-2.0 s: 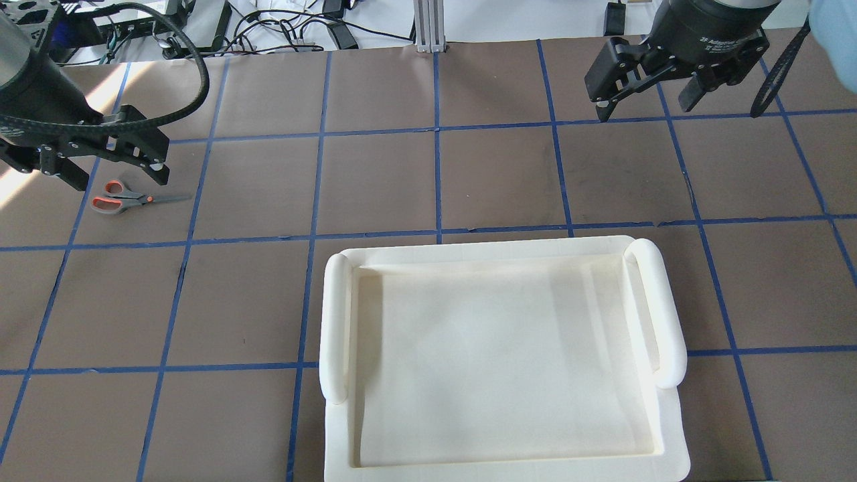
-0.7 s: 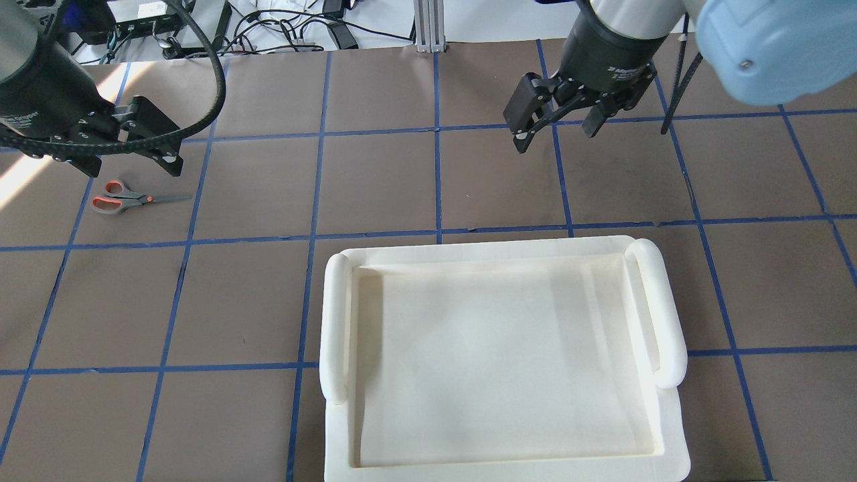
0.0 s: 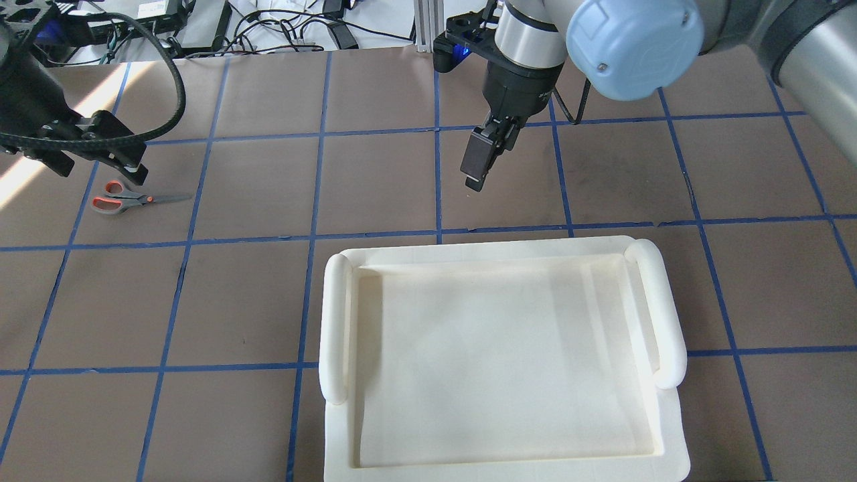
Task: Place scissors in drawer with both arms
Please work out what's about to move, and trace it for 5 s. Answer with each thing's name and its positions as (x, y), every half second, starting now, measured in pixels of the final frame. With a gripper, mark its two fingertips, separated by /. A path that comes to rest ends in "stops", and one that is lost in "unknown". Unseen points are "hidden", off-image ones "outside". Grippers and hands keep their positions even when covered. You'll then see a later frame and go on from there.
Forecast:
robot's left gripper: (75, 172)/(143, 179) (54, 165)/(113, 178) (67, 153)/(107, 183) (79, 156)/(95, 195) (101, 162)/(102, 203) (111, 174)/(103, 214) (128, 178)/(119, 216) (136, 178)/(128, 215) (141, 182)/(133, 216) stops
robot's right gripper: (474, 186)/(504, 149) (480, 200)/(483, 158) (465, 231)/(460, 192) (478, 239)/(469, 204) (482, 251)/(472, 217) (483, 259)/(473, 225) (483, 262)/(474, 230) (484, 267)/(475, 236) (484, 270)/(475, 240) (481, 266)/(474, 239) (476, 252)/(470, 231)

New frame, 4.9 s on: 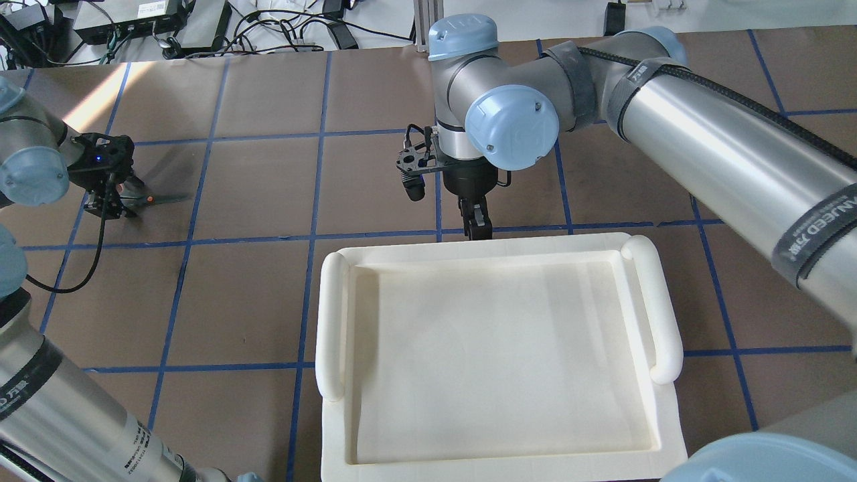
orange-handled scissors: (133, 198) (131, 197) (127, 193) (120, 183) (123, 164) (133, 153) (145, 145) (158, 136) (201, 136) (271, 147) (342, 164)
wooden drawer with white handle: hidden hidden (465, 252) (462, 239) (465, 228) (465, 224) stops
cabinet with white tray top: (498, 359) (493, 341) (497, 354) (493, 350) (501, 360) stops
robot's left gripper: (142, 186)/(135, 217) (142, 193)/(138, 210) (138, 189)/(135, 203) (131, 179)/(127, 193) (137, 159)/(133, 173) (143, 144)/(139, 159) (158, 134)/(154, 150) (170, 129)/(166, 146) (208, 128)/(205, 146) (277, 138)/(275, 155) (355, 161)/(357, 178)
robot's right gripper: (478, 257)/(472, 235) (469, 233)/(464, 214) (466, 213)/(461, 193) (461, 195)/(456, 176) (465, 183)/(460, 163) (463, 173)/(458, 154) (464, 168)/(458, 148) (482, 143)/(478, 103) (528, 108)/(548, 60) (562, 126)/(613, 91) (574, 132)/(644, 113)

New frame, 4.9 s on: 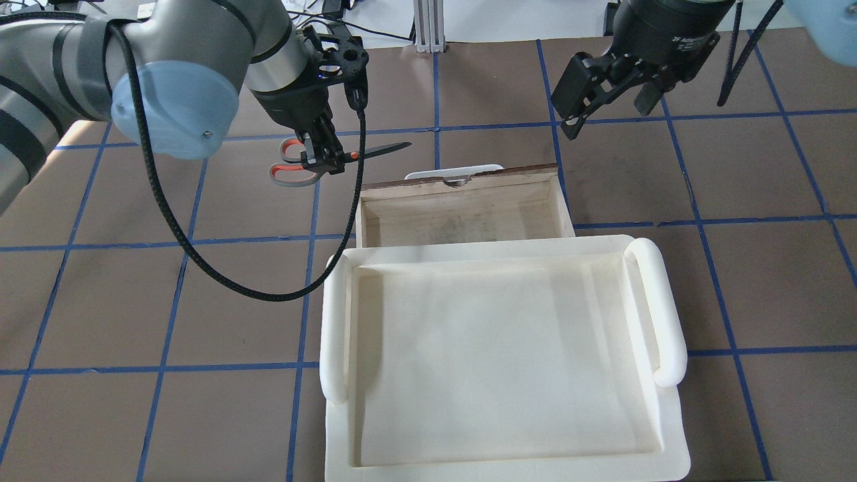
orange-handled scissors: (331, 159) (376, 180) (414, 197) (430, 213) (437, 232) stops
robot's left gripper: (337, 154)/(338, 172) (389, 179)/(393, 197) (418, 192)/(423, 209) (433, 198)/(439, 217) (424, 172)/(442, 218) (382, 138)/(407, 184) (301, 104)/(341, 140) (217, 98)/(271, 113) (178, 112)/(239, 109) (151, 144)/(215, 135) (147, 153)/(213, 141)
robot's right gripper: (570, 132)/(637, 111) (578, 129)/(650, 112) (584, 124)/(659, 106) (589, 122)/(664, 104) (589, 123)/(663, 105) (588, 125)/(662, 106) (587, 123)/(662, 105) (586, 122)/(661, 104) stops

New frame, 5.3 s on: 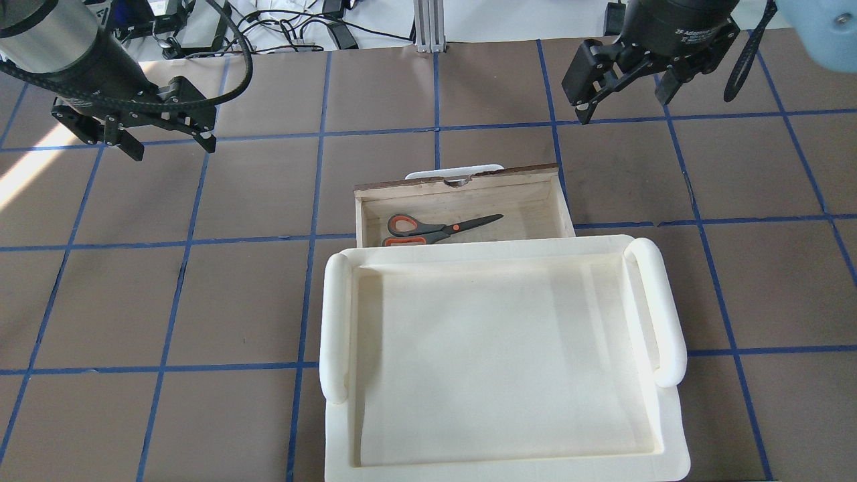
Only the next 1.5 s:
robot's left gripper: (147, 156)/(213, 148) (150, 170)/(216, 166) stops

